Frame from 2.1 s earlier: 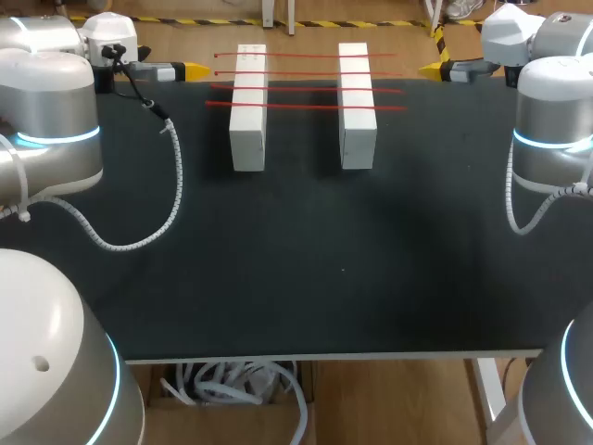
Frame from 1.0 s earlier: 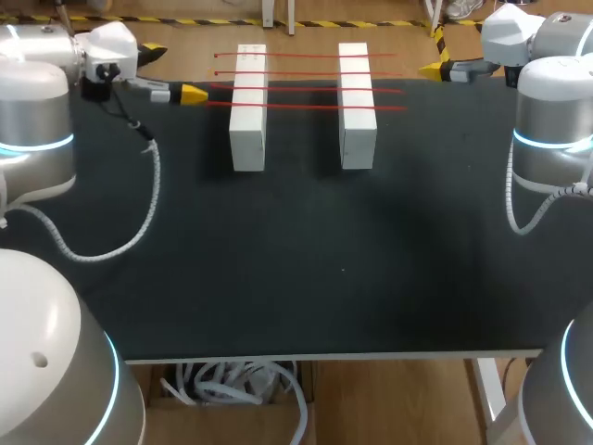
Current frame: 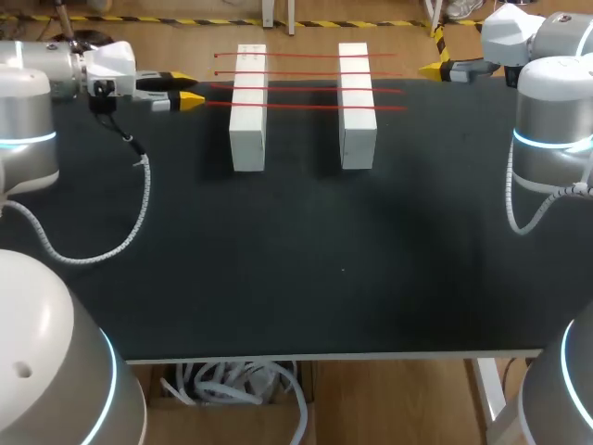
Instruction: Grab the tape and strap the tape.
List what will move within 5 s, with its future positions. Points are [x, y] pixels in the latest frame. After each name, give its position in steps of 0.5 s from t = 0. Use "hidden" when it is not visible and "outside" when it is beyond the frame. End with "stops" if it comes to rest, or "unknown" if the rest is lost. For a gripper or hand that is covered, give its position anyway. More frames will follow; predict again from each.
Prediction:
robot's left gripper: [193, 89] [205, 89] [207, 95] [206, 103] [205, 103] [205, 101] [206, 100] [207, 101] [207, 102] [206, 101] [206, 96]

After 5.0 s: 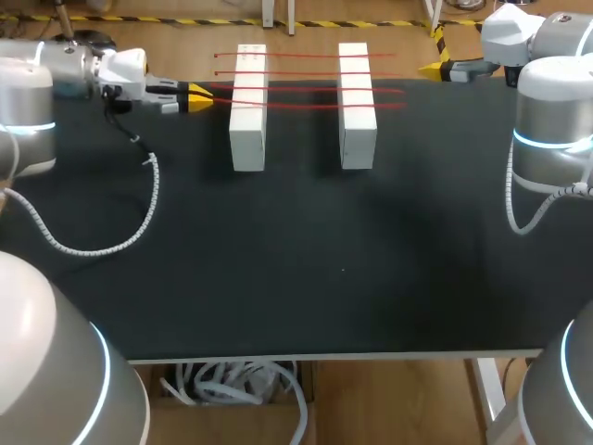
red zip tie: [306, 107] [306, 84] [316, 55] [331, 27] [339, 11] [342, 11] [346, 10] stops
robot's left gripper: [206, 96] [208, 65] [225, 35] [227, 6] outside outside stops
robot's right gripper: [449, 48] [449, 48] [449, 48] [449, 48] [449, 48] [450, 48] [449, 48] [449, 48] [441, 59] [437, 79] [428, 84]

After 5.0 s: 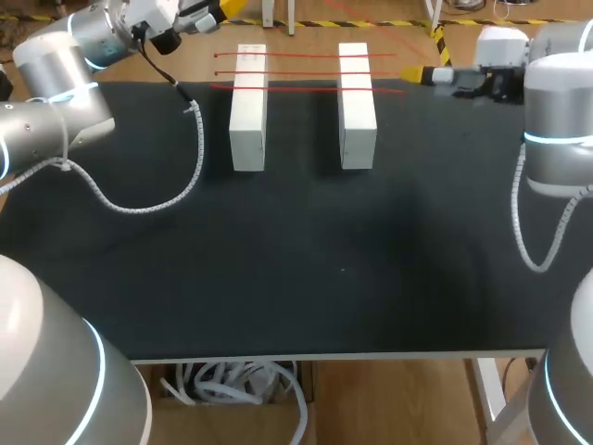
robot's right gripper: [428, 84] [415, 75] [430, 62] [416, 70] [425, 61] [421, 51] [419, 43] [419, 47] [427, 46] [420, 46] [417, 48]

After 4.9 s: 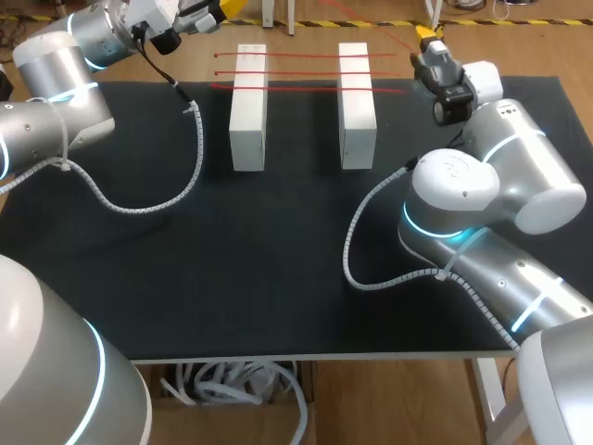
red zip tie: [348, 11] [348, 12] [347, 19] [347, 29] [341, 41] [335, 51] [334, 55] [333, 58] [332, 62] stops

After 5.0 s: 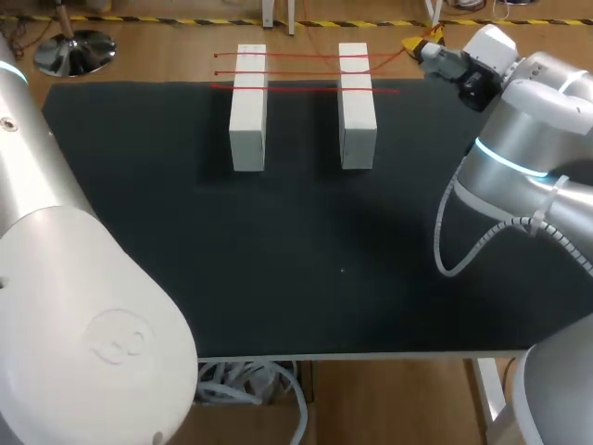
red zip tie: [331, 64] [331, 65] [330, 67] [334, 66] [338, 62] [341, 57] [344, 56] hidden hidden hidden hidden
robot's right gripper: [409, 47] [405, 49] [396, 35] [396, 32] [393, 30] [394, 11] [384, 8] outside outside outside outside

